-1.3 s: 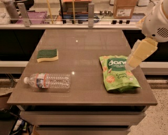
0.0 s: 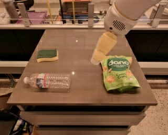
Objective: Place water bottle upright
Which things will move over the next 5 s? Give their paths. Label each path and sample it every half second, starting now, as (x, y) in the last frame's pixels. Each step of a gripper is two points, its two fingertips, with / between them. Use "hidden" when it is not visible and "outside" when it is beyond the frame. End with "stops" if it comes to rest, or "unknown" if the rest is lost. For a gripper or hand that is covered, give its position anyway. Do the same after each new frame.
robot gripper with yellow fingers: (94, 63)/(107, 22) (83, 63)/(97, 21) (81, 64)/(94, 22) (72, 68)/(84, 26) (63, 73)/(74, 30) (55, 78)/(64, 36) (49, 83)/(55, 43) (47, 86)/(53, 47) (46, 90)/(50, 51) (45, 92)/(49, 55) (45, 95)/(49, 59)

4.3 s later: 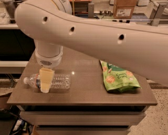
clear plastic water bottle: (48, 81) (48, 81) (48, 81) (48, 80) (49, 79) (49, 78) (49, 79) (53, 73) (58, 68) (62, 61) (66, 53)
robot gripper with yellow fingers: (45, 92)/(48, 54) (45, 94)/(49, 57) (45, 98)/(48, 61) (47, 90)/(49, 72) (48, 85)/(49, 75) (48, 84)/(49, 75) (48, 85)/(49, 76) (53, 79)/(54, 70) (57, 74)/(60, 65) (62, 68)/(65, 58) (66, 60)/(69, 48)

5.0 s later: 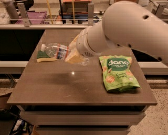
clear plastic water bottle: (66, 53) (66, 50) (65, 49) (58, 45) (46, 43) (37, 43) (32, 46) (32, 50) (36, 54) (41, 55) (45, 56)
robot gripper with yellow fingers: (66, 60)/(69, 48) (66, 56)/(70, 43) (65, 56)/(69, 42) (59, 53)/(63, 38) (47, 52)/(52, 36) (38, 53)/(44, 38) (32, 56)/(40, 42) (32, 60)/(41, 47) (35, 63)/(44, 51) (40, 63)/(48, 52) (44, 64)/(51, 52)

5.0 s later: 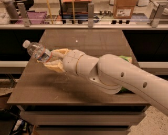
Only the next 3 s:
clear plastic water bottle: (45, 56) (47, 57) (46, 58) (45, 58) (45, 56) (44, 59) (39, 72)
robot gripper with yellow fingers: (44, 64)/(51, 52) (45, 64)/(52, 52) (43, 65)/(50, 54) (42, 65)/(50, 53) (42, 64)/(51, 51) (41, 66)/(54, 47) (39, 78)/(62, 40)

